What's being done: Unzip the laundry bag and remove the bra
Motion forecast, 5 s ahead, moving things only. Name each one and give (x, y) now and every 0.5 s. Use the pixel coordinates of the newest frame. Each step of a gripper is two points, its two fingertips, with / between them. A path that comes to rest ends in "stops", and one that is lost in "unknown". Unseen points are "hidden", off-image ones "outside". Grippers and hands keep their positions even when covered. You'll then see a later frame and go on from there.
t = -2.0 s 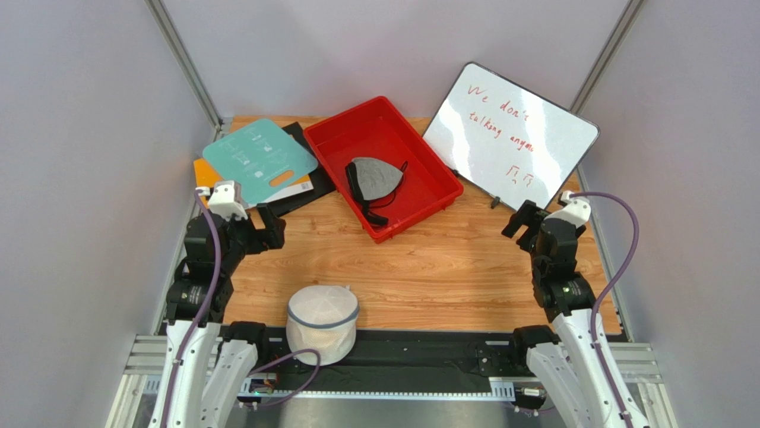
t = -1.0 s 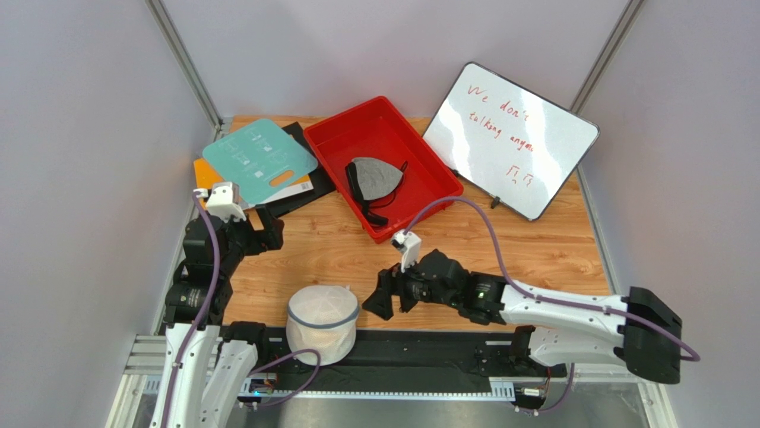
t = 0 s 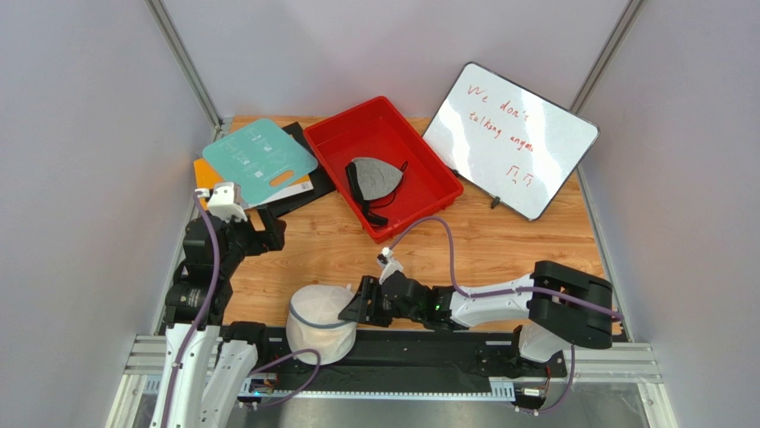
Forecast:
white mesh laundry bag: (322, 323) (348, 288) (387, 272) (391, 280) (394, 284) (393, 289) (400, 289) (398, 292) (401, 281) (403, 270) (406, 269)
robot's left gripper: (249, 225)/(283, 222) (265, 226)/(296, 226) (327, 259)/(351, 262) (336, 246)/(360, 251) (368, 256)/(387, 269) (377, 264)/(390, 278) (374, 262)/(389, 279) (381, 267)/(390, 280) (371, 266)/(386, 284) (369, 273)/(387, 291) (379, 265)/(402, 281)
robot's right gripper: (339, 315)/(352, 318) (360, 278)/(360, 278) (386, 301)/(397, 298) (399, 301)/(422, 290) (402, 280)/(422, 271) (404, 293)/(405, 293) (405, 290)/(405, 290) (402, 298)/(402, 298) (409, 282)/(409, 282) (375, 263)/(395, 259) (412, 237)/(445, 238)

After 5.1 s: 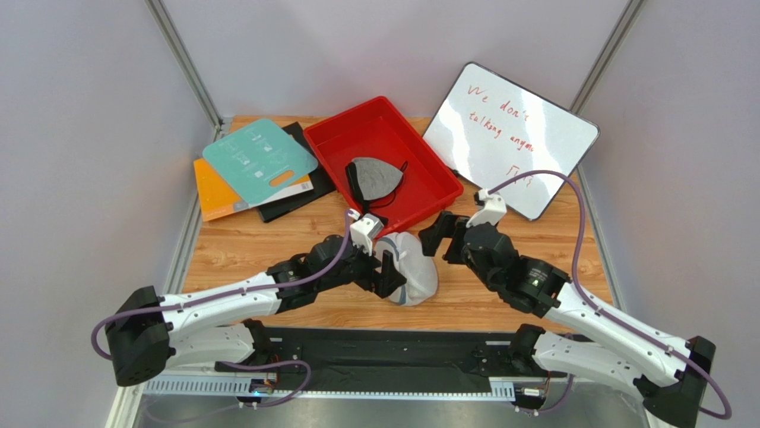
white mesh laundry bag: (406, 269) (412, 263) (414, 300) (407, 307) (407, 307) (406, 309) stops
robot's left gripper: (382, 264)/(405, 278) (395, 259)/(399, 261) (388, 274)/(388, 274) (382, 280)/(382, 280) (382, 280)/(382, 280) (382, 282)/(382, 282) (380, 281)/(380, 281) (372, 276)/(375, 281) (388, 256)/(406, 281) (392, 272)/(401, 287) (396, 278)/(396, 278)
robot's right gripper: (421, 233)/(453, 236) (427, 250)/(458, 249) (413, 263)/(436, 250) (409, 273)/(422, 263) (403, 279)/(412, 271) (401, 278)/(406, 274) (406, 273)/(406, 273) (413, 272)/(413, 272) (405, 281)/(405, 281) stops

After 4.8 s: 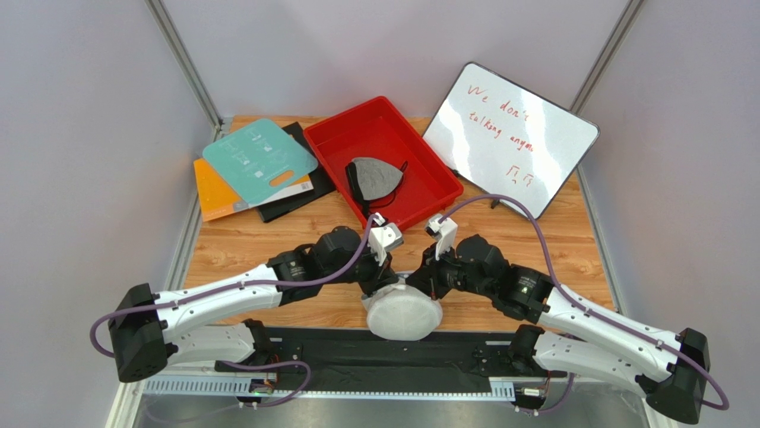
robot's left gripper: (398, 278)/(398, 278) (388, 277)/(388, 277) (387, 261)/(387, 261) (380, 263)/(380, 263) (372, 255)/(388, 279) (396, 258)/(410, 283) (403, 273)/(404, 274) (401, 270)/(401, 270) (391, 271)/(391, 271) (385, 253)/(399, 277) (405, 256)/(416, 280)
robot's right gripper: (407, 280)/(407, 280) (414, 271)/(414, 271) (421, 263)/(421, 263) (417, 262)/(417, 262) (414, 271)/(414, 271) (415, 271)/(415, 271) (416, 272)/(416, 272) stops

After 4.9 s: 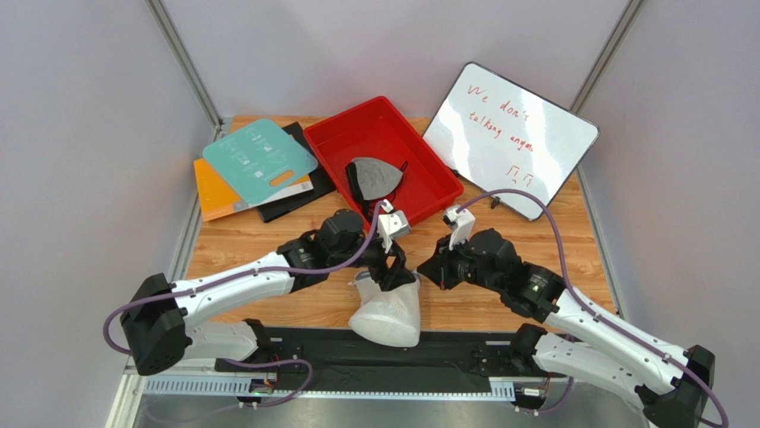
robot's left gripper: (405, 255)/(416, 279) (409, 267)/(412, 274) (410, 272)/(410, 272) (408, 271)/(408, 271) (406, 273)/(406, 273) (405, 276)/(405, 276) (404, 276)/(404, 276) (404, 276)/(404, 276) (404, 277)/(404, 277) (403, 279)/(403, 279) (401, 288)/(401, 288)
robot's right gripper: (420, 267)/(420, 267) (419, 264)/(419, 264) (419, 268)/(419, 268) (418, 273)/(418, 273) (410, 278)/(420, 269) (407, 280)/(413, 273) (410, 276)/(411, 275) (411, 276)/(414, 272) (411, 275)/(416, 270) (414, 271)/(414, 271) (407, 283)/(417, 269)

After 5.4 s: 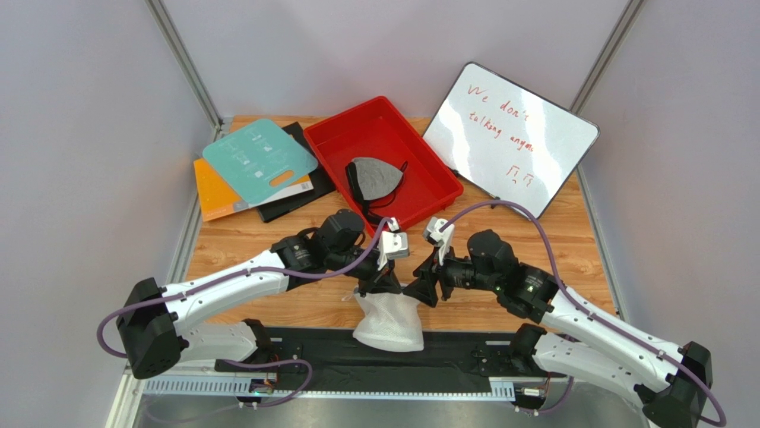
robot's left gripper: (401, 291)/(401, 291) (399, 291)/(399, 291) (399, 290)/(399, 290) (398, 286)/(398, 286) (394, 279)/(394, 279) (390, 269)/(394, 283) (408, 258)/(413, 280) (408, 268)/(413, 289) (404, 284)/(404, 284) stops
robot's right gripper: (403, 291)/(412, 274) (401, 293)/(408, 280) (404, 287)/(408, 281) (407, 282)/(407, 282) (412, 277)/(412, 277) (417, 274)/(417, 274) (414, 269)/(414, 269) (419, 272)/(419, 272) (417, 277)/(421, 273) (404, 293)/(413, 279) (405, 289)/(413, 276)

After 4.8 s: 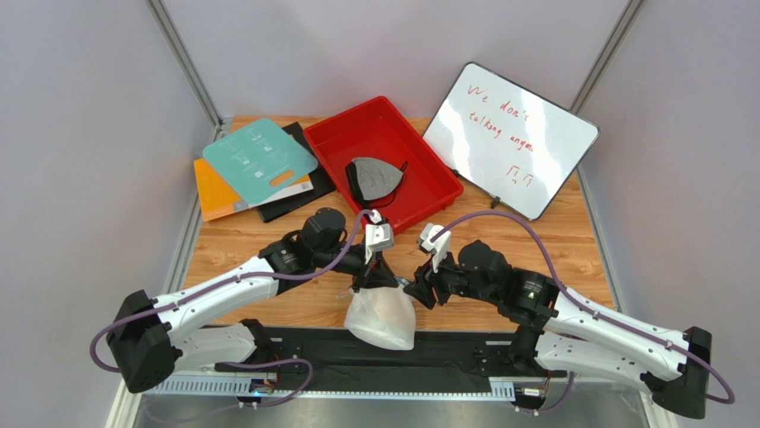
robot's right gripper: (404, 289)/(414, 275) (407, 284)/(410, 279) (410, 282)/(411, 280) (405, 284)/(407, 281) (406, 284)/(406, 284) (414, 274)/(414, 274) (410, 278)/(412, 276) (396, 283)/(401, 277) (394, 278)/(400, 273) (395, 277)/(396, 276) (401, 274)/(401, 274)

